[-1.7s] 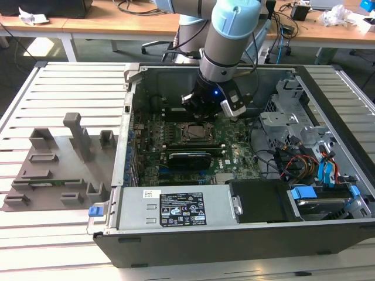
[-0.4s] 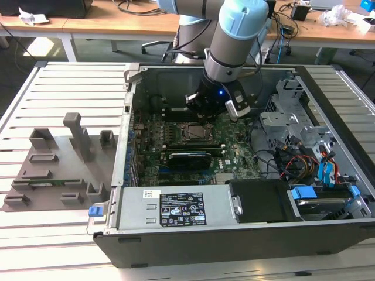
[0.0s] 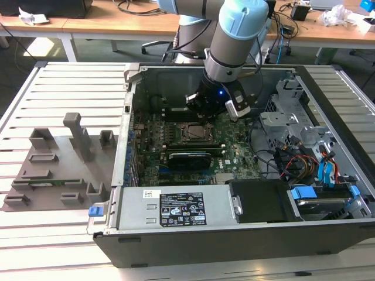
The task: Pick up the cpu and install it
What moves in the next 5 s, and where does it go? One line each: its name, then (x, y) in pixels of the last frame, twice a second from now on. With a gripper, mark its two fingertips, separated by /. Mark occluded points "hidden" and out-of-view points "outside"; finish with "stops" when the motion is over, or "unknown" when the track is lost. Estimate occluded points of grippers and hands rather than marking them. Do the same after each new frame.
gripper: (201, 127)/(201, 127) (201, 126)/(201, 126) (194, 124)/(194, 124) (193, 124)/(192, 124) (194, 124)/(194, 124) (198, 124)/(197, 124) (200, 124)/(199, 124) stops

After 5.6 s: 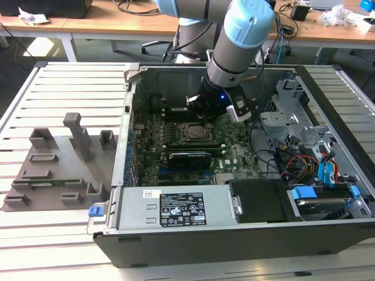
gripper: (201, 127)/(200, 127) (201, 127)/(201, 127) (200, 125)/(200, 125) (191, 125)/(191, 125) (187, 125)/(187, 125) (187, 125)/(187, 125) (187, 125)/(187, 125) (187, 124)/(187, 124) (188, 123)/(187, 123) (194, 123)/(194, 123) (197, 124)/(197, 124)

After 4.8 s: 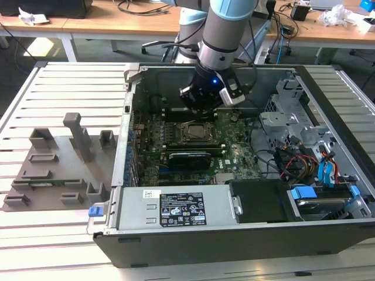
gripper: (196, 124)/(196, 124) (198, 125)/(198, 125) (200, 126)/(200, 126) (201, 127)/(200, 127) (201, 127)/(201, 127) (201, 123)/(201, 123) (202, 127)/(202, 127) (203, 133)/(203, 133) (204, 126)/(204, 126) stops

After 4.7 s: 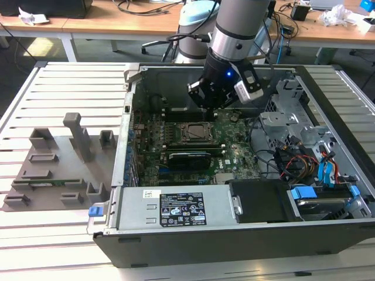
gripper: (205, 125)/(204, 125) (205, 125)/(204, 125) (204, 129)/(204, 129) (202, 136)/(202, 136) (193, 144)/(193, 144) (187, 147)/(186, 147) (181, 149)/(181, 149) (180, 149)/(180, 149) (177, 148)/(176, 148) stops

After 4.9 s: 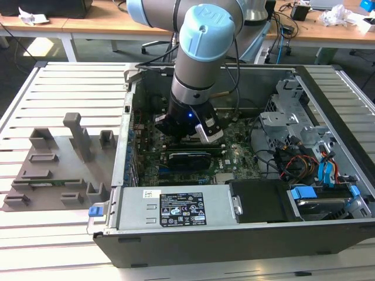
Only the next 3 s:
gripper: (176, 147)/(176, 147) (177, 143)/(177, 143) (187, 141)/(187, 141) (195, 137)/(195, 137) (196, 138)/(196, 138) (197, 131)/(197, 131) (198, 127)/(197, 127)

